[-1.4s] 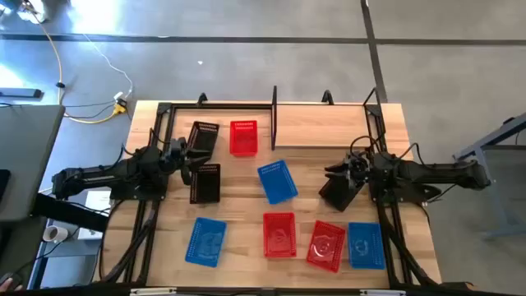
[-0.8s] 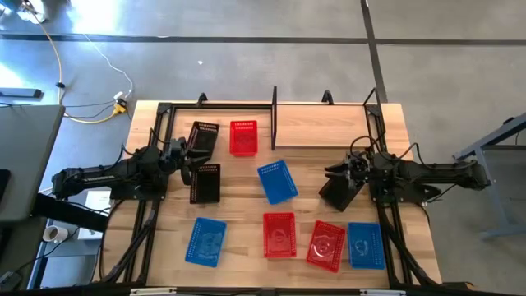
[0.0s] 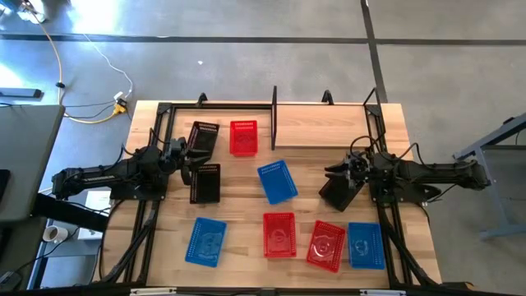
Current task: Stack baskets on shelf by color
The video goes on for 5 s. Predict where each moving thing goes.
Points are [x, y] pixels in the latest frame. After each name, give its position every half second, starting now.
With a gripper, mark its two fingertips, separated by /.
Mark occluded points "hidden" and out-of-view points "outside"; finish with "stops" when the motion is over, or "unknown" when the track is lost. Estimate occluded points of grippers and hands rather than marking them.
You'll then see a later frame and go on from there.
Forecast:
robot's left gripper: [210, 154]/[211, 158] [210, 154]/[211, 158] [210, 154]/[211, 158] [209, 152]/[210, 155] [207, 144]/[207, 145] [206, 133]/[206, 134] [228, 138]/[229, 138] [240, 145]/[242, 146] [245, 145]/[247, 148] [259, 160]/[260, 164] [264, 157]/[266, 158]

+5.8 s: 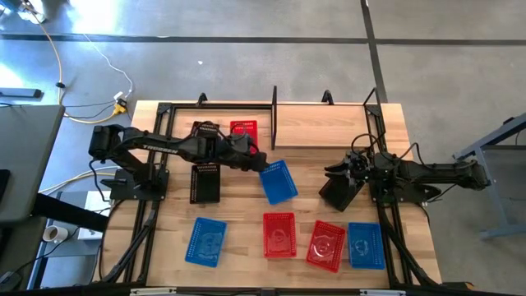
blue plastic basket: [278, 182] [278, 182] [278, 182] [277, 182] [277, 182] [279, 184] [281, 184] [281, 181] [277, 178] [272, 174] [273, 169]
robot's left gripper: [264, 167]/[268, 167] [258, 173]/[264, 173] [258, 181]/[263, 181] [258, 181]/[264, 181] [261, 182]/[266, 182] [265, 179]/[265, 179] [270, 178]/[270, 178] [273, 171]/[273, 171] [267, 166]/[267, 166] [263, 160]/[263, 160] [262, 157]/[262, 157]
robot's right gripper: [324, 174]/[324, 170] [324, 174]/[324, 170] [324, 174]/[324, 170] [324, 174]/[324, 170] [324, 174]/[324, 170] [324, 174]/[324, 170] [325, 169]/[325, 167] [331, 161]/[329, 159] [327, 159]/[326, 156] [316, 169]/[315, 165] [306, 183]/[304, 177]

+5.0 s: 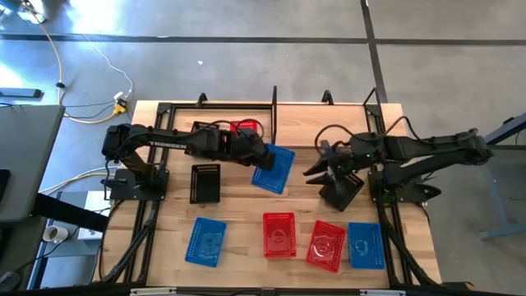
blue plastic basket: [273, 169] [273, 167] [273, 166] [275, 165] [279, 164] [280, 165] [281, 169] [289, 166] [301, 156] [321, 143] [337, 136]
robot's left gripper: [262, 157]/[262, 157] [260, 157]/[260, 157] [260, 156]/[260, 156] [261, 156]/[261, 156] [267, 156]/[267, 156] [266, 156]/[267, 156] [265, 157]/[270, 157] [265, 155]/[271, 156] [263, 143]/[269, 145] [260, 138]/[265, 141] [260, 138]/[265, 141]
robot's right gripper: [306, 183]/[304, 177] [291, 199]/[289, 192] [282, 195]/[280, 188] [280, 193]/[278, 184] [281, 192]/[280, 184] [281, 188]/[281, 188] [285, 189]/[285, 189] [290, 188]/[290, 188] [302, 172]/[302, 172] [320, 159]/[320, 159] [342, 155]/[342, 155]

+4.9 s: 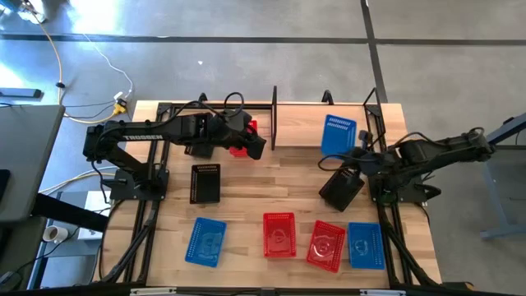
blue plastic basket: [338, 136] [335, 133] [332, 130] [326, 127] [321, 126] stops
robot's left gripper: [260, 138]/[265, 141] [261, 138]/[266, 141] [262, 137]/[267, 140] [262, 137]/[267, 140] [262, 137]/[267, 140] [262, 138]/[267, 140] [262, 138]/[267, 141] [259, 143]/[264, 145] [235, 158]/[241, 161] [225, 145]/[232, 147] [233, 139]/[239, 141]
robot's right gripper: [339, 155]/[339, 155] [343, 150]/[343, 150] [335, 146]/[335, 146] [328, 142]/[328, 142] [322, 142]/[322, 142] [322, 141]/[322, 141] [324, 141]/[324, 137] [324, 139]/[324, 136] [323, 141]/[324, 138] [319, 147]/[319, 144] [319, 146]/[320, 143]

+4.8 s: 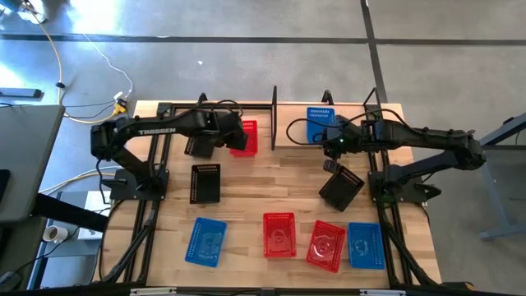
red plastic basket: [243, 138] [243, 138] [243, 138] [244, 140] [243, 141] [242, 143] [243, 140] [250, 129] [266, 111] [279, 102] [288, 101]
robot's left gripper: [225, 141]/[231, 142] [245, 142]/[249, 147] [243, 148]/[245, 154] [242, 151]/[243, 157] [240, 154]/[241, 159] [241, 158]/[241, 158] [244, 158]/[244, 158] [246, 148]/[246, 148] [267, 135]/[267, 135] [278, 127]/[278, 127] [287, 126]/[287, 126]
robot's right gripper: [319, 147]/[319, 144] [319, 146]/[320, 143] [319, 146]/[320, 143] [319, 145]/[320, 142] [319, 145]/[320, 142] [319, 146]/[320, 142] [318, 149]/[319, 146] [318, 149]/[320, 146] [321, 139]/[323, 137] [336, 120]/[339, 118] [337, 119]/[341, 117]

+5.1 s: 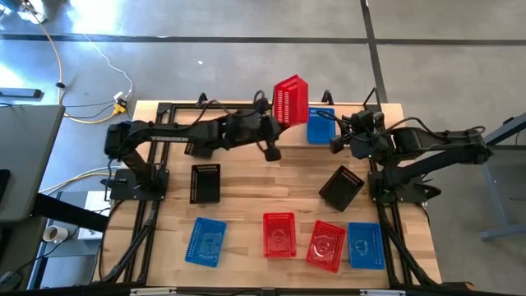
red plastic basket: [290, 101] [296, 113] [293, 112] [293, 117] [290, 119] [292, 121] stops
robot's left gripper: [290, 126]/[290, 126] [293, 135]/[293, 135] [290, 132]/[290, 132] [290, 137]/[290, 137] [287, 138]/[287, 138] [288, 138]/[288, 138] [285, 136]/[285, 139] [286, 134]/[287, 138] [298, 131]/[299, 135] [289, 130]/[289, 134] [268, 145]/[269, 149]
robot's right gripper: [337, 119]/[341, 117] [337, 121]/[340, 119] [336, 123]/[339, 121] [336, 123]/[339, 121] [336, 123]/[339, 121] [334, 125]/[337, 123] [334, 125]/[337, 123] [334, 126]/[337, 124] [331, 138]/[333, 136] [335, 153]/[337, 151] [336, 174]/[340, 171]

